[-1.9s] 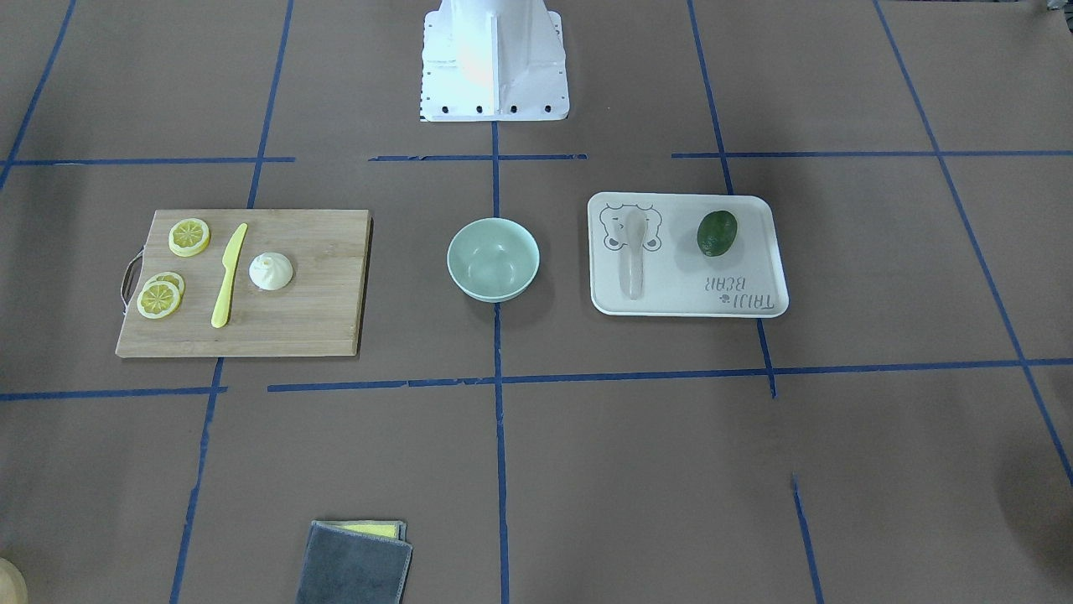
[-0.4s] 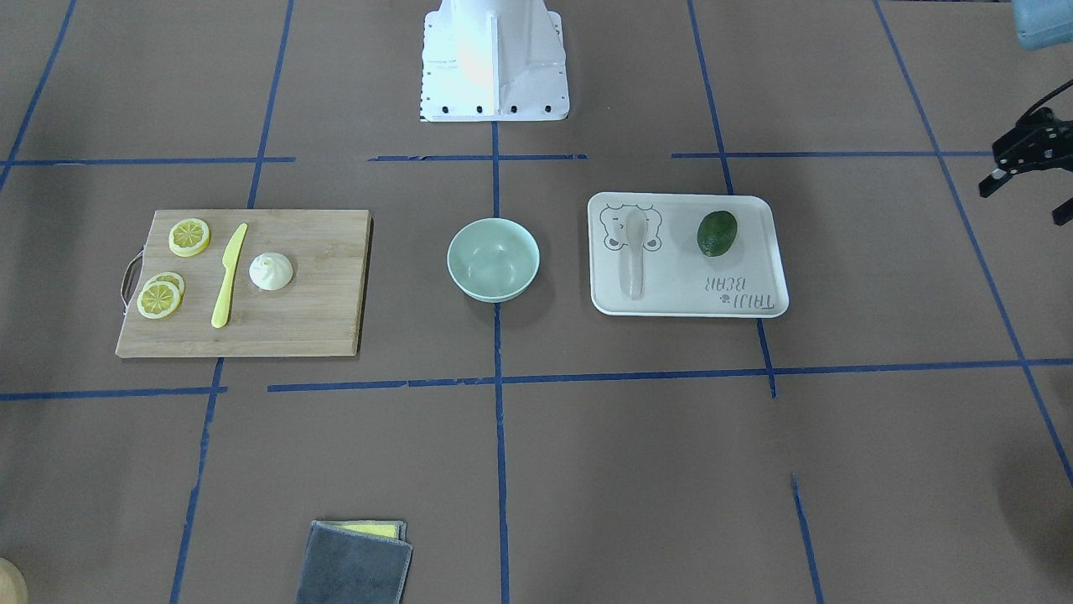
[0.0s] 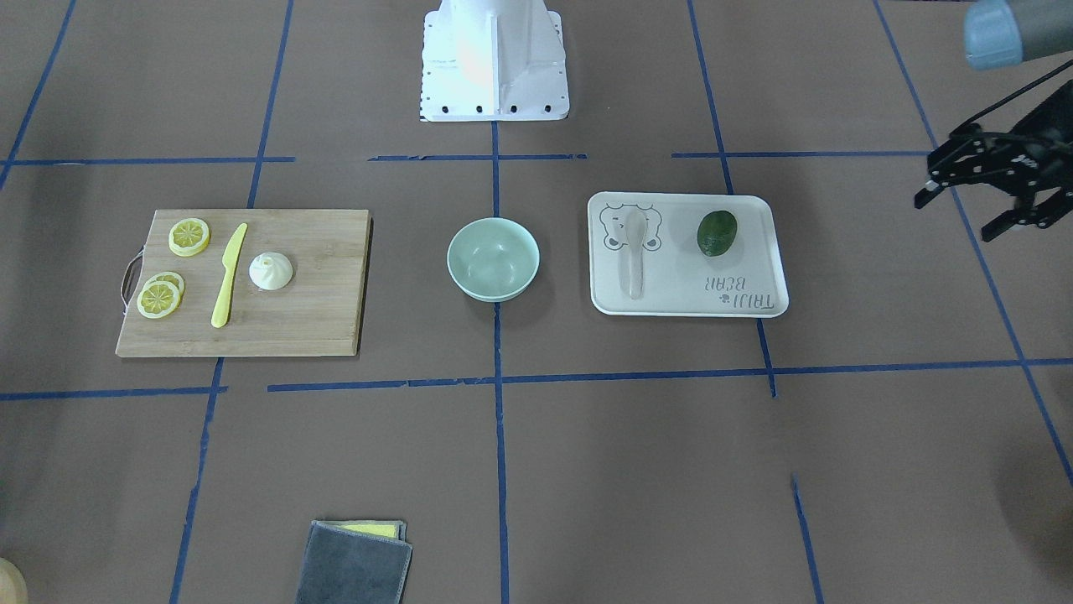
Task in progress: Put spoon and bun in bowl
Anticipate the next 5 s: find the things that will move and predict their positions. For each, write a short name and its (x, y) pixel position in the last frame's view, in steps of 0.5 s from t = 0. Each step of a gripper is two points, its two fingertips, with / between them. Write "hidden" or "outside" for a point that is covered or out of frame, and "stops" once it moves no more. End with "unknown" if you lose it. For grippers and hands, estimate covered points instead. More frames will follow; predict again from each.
white spoon: (634, 252) (634, 252) (634, 252) (634, 252) (633, 253) (631, 255) (591, 264) (543, 275) (494, 286) stops
robot's left gripper: (872, 250)/(816, 221) (711, 277)/(655, 257) (672, 280)/(622, 265) (662, 278)/(620, 266) (646, 273)/(619, 265) (631, 269)/(628, 268) (612, 262)/(609, 261) (539, 274)/(535, 273) (496, 284)/(490, 283) (539, 291)/(482, 279) (604, 304)/(541, 288)
robot's right gripper: outside outside outside outside outside outside outside outside outside (56, 266)/outside (247, 259)/(185, 262)

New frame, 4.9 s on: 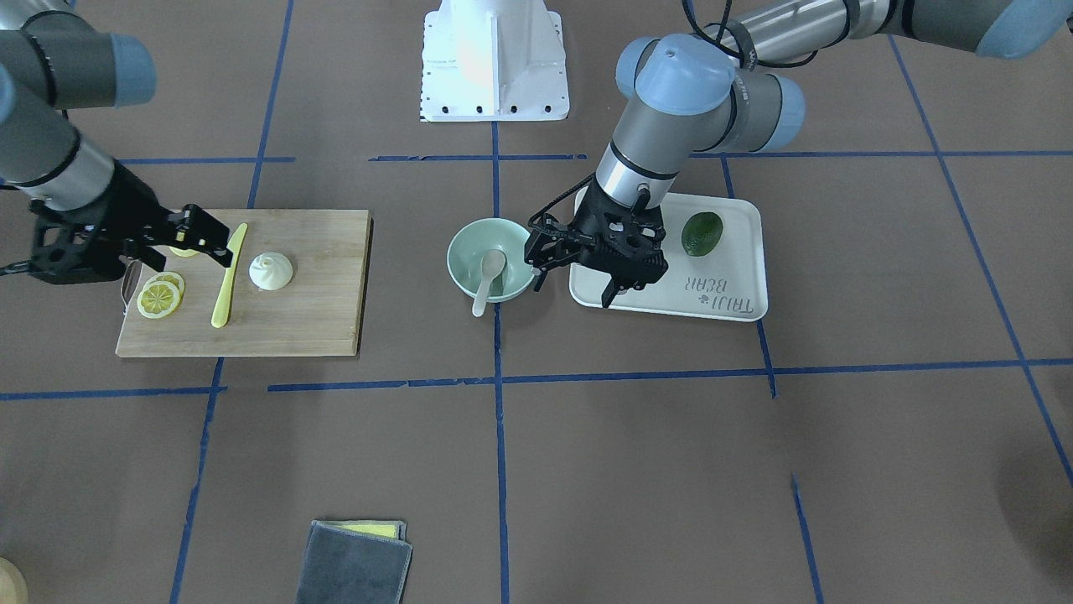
white bun: (270, 270) (270, 270) (273, 270) (276, 270) (298, 268) (373, 264) (438, 267) (502, 270) (516, 270) stops
robot's left gripper: (598, 303)/(535, 288) (609, 305)/(546, 289) (609, 305)/(546, 289) (609, 305)/(546, 289) (610, 300)/(546, 284) (653, 271)/(588, 250) (691, 265)/(624, 245) (718, 278)/(651, 260) (852, 309)/(778, 290) outside/(990, 301) outside
robot's right gripper: (222, 260)/(159, 264) (291, 255)/(231, 257) (296, 263)/(240, 265) (292, 270)/(252, 270) (293, 266)/(286, 266) (395, 250)/(384, 249) (492, 245)/(478, 243) (509, 245)/(461, 237) (342, 275)/(283, 268) (44, 281)/outside outside

